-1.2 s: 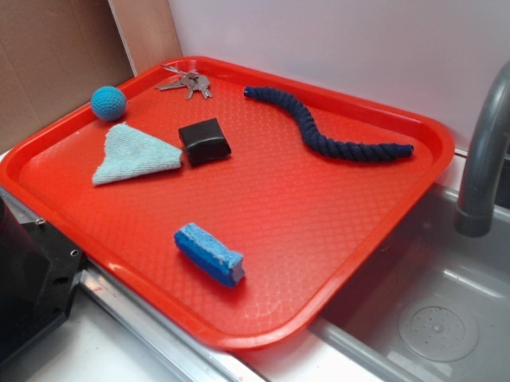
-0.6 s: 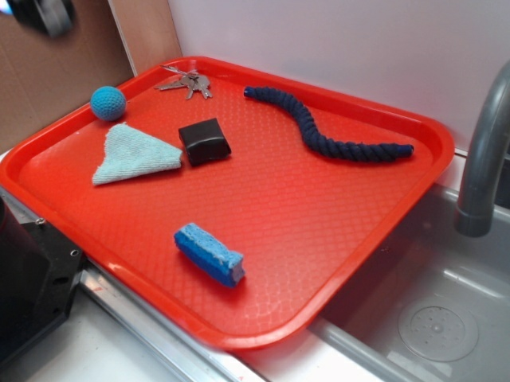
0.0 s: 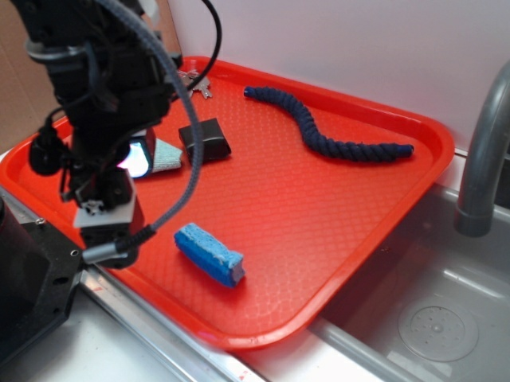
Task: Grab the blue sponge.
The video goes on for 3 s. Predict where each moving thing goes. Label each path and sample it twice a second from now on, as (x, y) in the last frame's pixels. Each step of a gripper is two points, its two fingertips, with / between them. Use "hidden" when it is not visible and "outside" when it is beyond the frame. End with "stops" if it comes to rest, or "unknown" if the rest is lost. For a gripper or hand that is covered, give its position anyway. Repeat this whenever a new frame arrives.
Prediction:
blue sponge: (210, 255) (210, 255) (210, 255) (214, 253) (221, 249) (219, 234) (179, 173)
robot's right gripper: (155, 181)/(145, 245) (213, 174)/(191, 231) (270, 192)/(218, 243) (250, 198)/(182, 249) (261, 238)/(200, 282) (263, 256)/(219, 288) (227, 211)/(196, 236)

